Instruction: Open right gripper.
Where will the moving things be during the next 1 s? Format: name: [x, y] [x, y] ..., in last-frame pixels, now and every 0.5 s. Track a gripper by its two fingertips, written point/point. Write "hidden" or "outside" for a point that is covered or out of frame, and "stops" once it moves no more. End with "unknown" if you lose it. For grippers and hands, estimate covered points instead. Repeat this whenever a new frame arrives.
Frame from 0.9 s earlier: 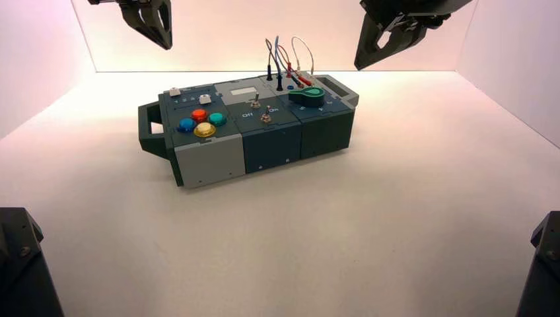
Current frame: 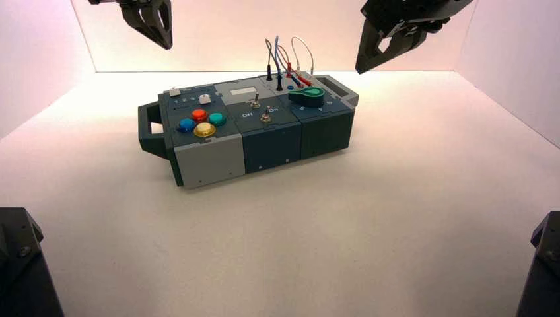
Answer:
right gripper: [356, 71]/[361, 74] [340, 69]/[374, 57] [339, 66]/[374, 53]

